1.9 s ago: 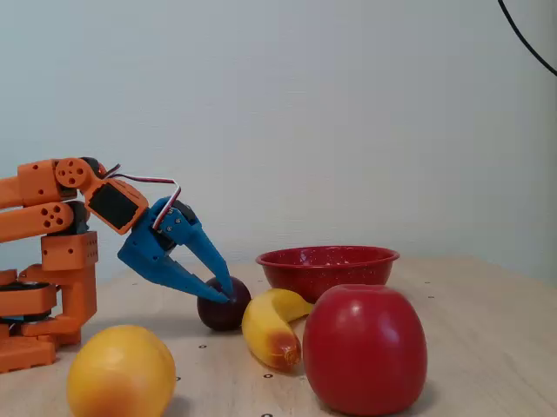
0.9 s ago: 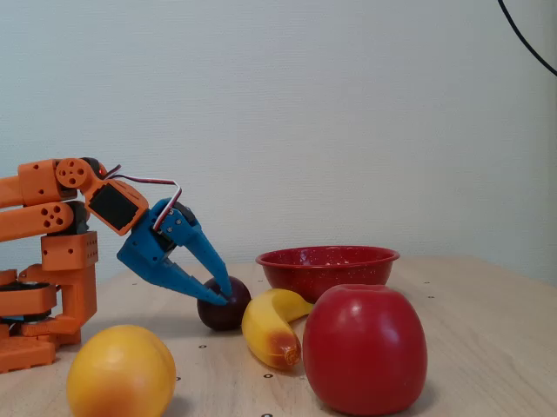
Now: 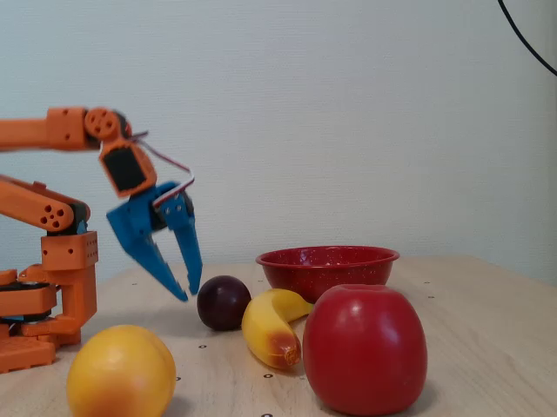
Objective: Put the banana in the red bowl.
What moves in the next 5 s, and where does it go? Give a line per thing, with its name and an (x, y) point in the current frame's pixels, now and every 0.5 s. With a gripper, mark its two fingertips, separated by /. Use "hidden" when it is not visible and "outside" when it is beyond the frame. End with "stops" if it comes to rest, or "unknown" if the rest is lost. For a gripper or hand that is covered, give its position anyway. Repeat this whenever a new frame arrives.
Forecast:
blue gripper: (186, 301)/(194, 295) (171, 268)/(225, 262) (168, 276)/(277, 249) (167, 293)/(305, 256) (186, 310)/(335, 269) (204, 322)/(352, 281) (205, 330)/(345, 291) (207, 332)/(338, 299) (209, 334)/(331, 307) (220, 332)/(321, 316) (235, 325)/(305, 328)

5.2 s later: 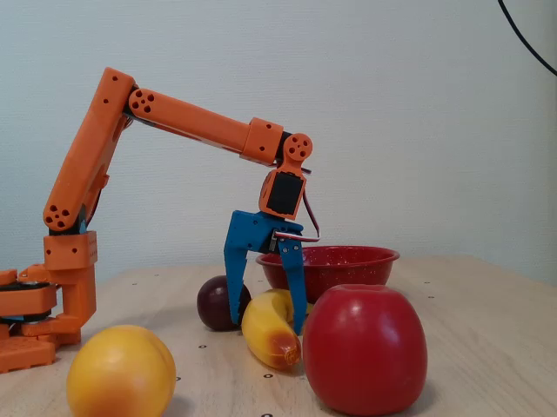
yellow banana: (272, 325) (272, 327) (267, 304) (260, 275) (292, 225) (323, 175) (320, 205) (318, 235) (330, 254) stops
dark purple plum: (224, 303) (222, 303) (217, 303) stops
blue gripper: (236, 324)/(298, 334) (236, 325)/(292, 324) (230, 303)/(285, 300) (222, 275)/(278, 273) (251, 236)/(302, 221) (279, 197)/(325, 169) (279, 224)/(321, 203) (278, 252)/(318, 236) (284, 242)/(313, 230) (284, 196)/(291, 190) (267, 222)/(272, 214)

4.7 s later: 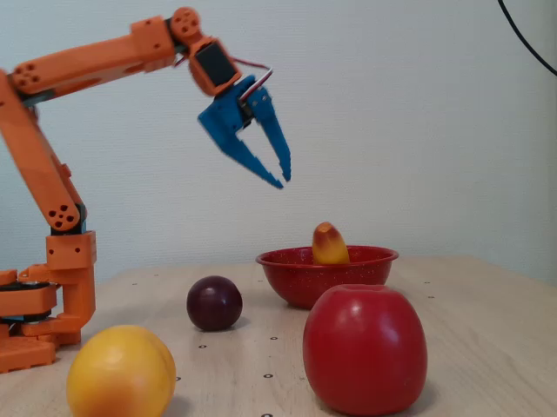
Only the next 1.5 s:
blue gripper: (282, 188)/(288, 181) (257, 244)/(262, 236) (233, 297)/(237, 288) (233, 296)/(236, 288)

